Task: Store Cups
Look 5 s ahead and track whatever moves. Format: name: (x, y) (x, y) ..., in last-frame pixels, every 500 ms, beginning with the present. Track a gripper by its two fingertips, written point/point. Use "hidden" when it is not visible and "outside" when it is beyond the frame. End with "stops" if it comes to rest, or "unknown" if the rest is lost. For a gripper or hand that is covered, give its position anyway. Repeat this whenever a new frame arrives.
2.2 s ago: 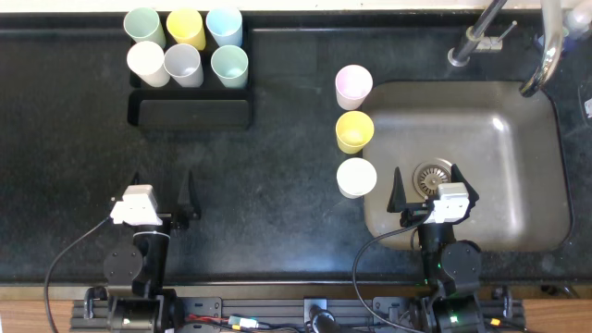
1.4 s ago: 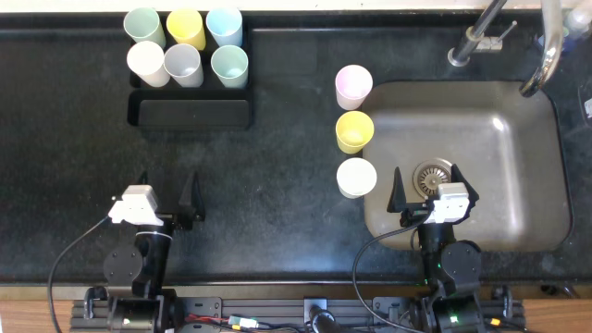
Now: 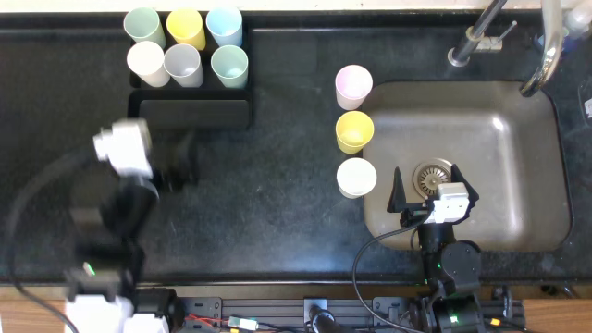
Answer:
pink cup: (353, 87) (353, 87) (353, 87) (353, 87) (353, 82) (323, 61) (258, 73) (193, 85) (142, 96) (144, 101) (144, 102)
left gripper: (142, 130)/(193, 129) (240, 100)/(282, 101) (320, 77)/(351, 81) (335, 85)/(346, 87) (337, 86)/(342, 87) (306, 68)/(312, 68) (244, 82)/(250, 82) (182, 97)/(188, 95) (133, 110)/(139, 106) (132, 112)/(142, 109) (113, 91)/(138, 89)

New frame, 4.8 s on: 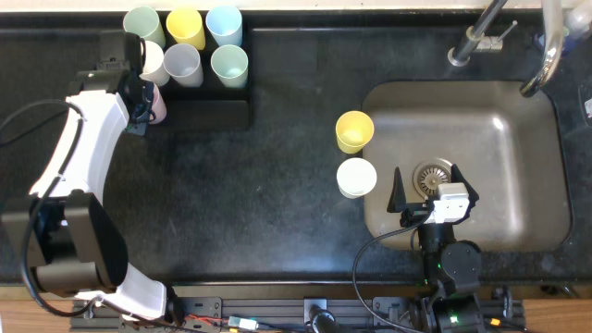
yellow cup: (354, 132) (354, 132) (354, 132) (354, 132) (355, 130) (351, 116) (296, 91) (182, 90) (183, 102) stops
left gripper: (127, 112)/(144, 110) (92, 60)/(129, 57) (235, 99)/(266, 100) (328, 124)/(353, 127) (338, 130)/(348, 132) (336, 122)/(341, 123) (285, 102)/(290, 102) (173, 108)/(179, 104) (174, 117)/(180, 113) stops

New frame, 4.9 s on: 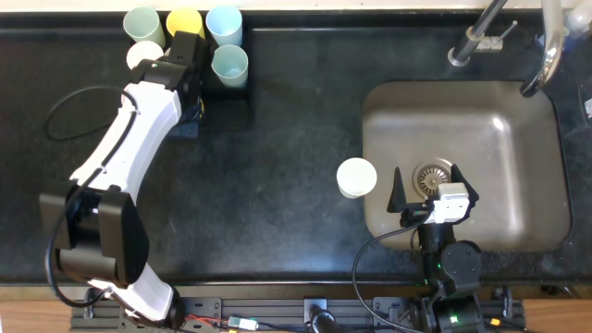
left gripper: (176, 117)/(182, 113) (167, 114)/(188, 113) (95, 4)/(127, 3) (80, 96)/(149, 92) (112, 136)/(174, 137) (151, 166)/(204, 171) (154, 167)/(207, 177) stops
right gripper: (397, 166)/(454, 164) (397, 166)/(454, 164) (397, 166)/(454, 164) (397, 166)/(454, 164) (397, 166)/(454, 164) (397, 166)/(454, 164) (397, 166)/(454, 164) (397, 166)/(454, 164) (397, 164)/(456, 160) (397, 176)/(438, 172) (384, 180)/(416, 177)

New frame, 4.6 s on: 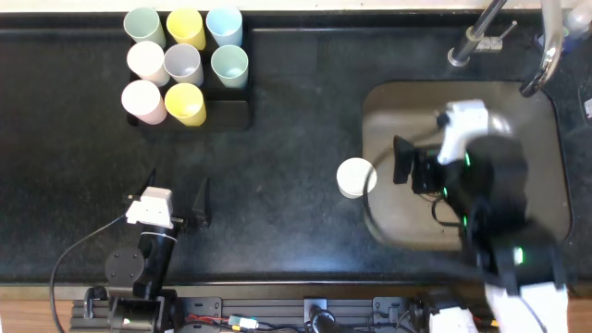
white cup: (356, 178) (356, 178) (356, 178) (357, 178) (334, 151) (269, 99) (226, 68) (230, 82) (232, 101) stops
right gripper: (397, 179)/(434, 176) (381, 180)/(411, 177) (364, 181)/(388, 179) (369, 177)/(375, 176) (348, 155)/(353, 154) (283, 110)/(289, 109) (238, 82)/(243, 82) (238, 93)/(243, 93) (238, 107)/(246, 108) (270, 93)/(284, 93) (302, 78)/(321, 77)

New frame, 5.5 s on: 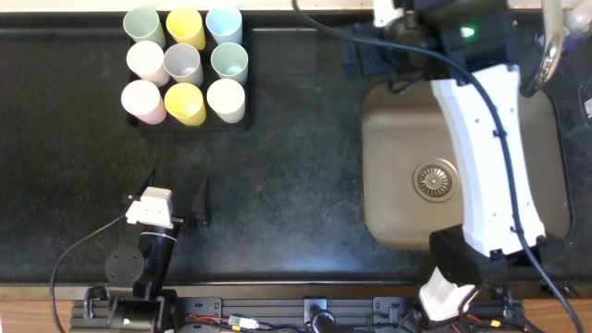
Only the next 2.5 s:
right gripper: (347, 77)/(370, 74) (388, 123)/(420, 124) (417, 165)/(483, 162) (405, 163)/(463, 161) stops

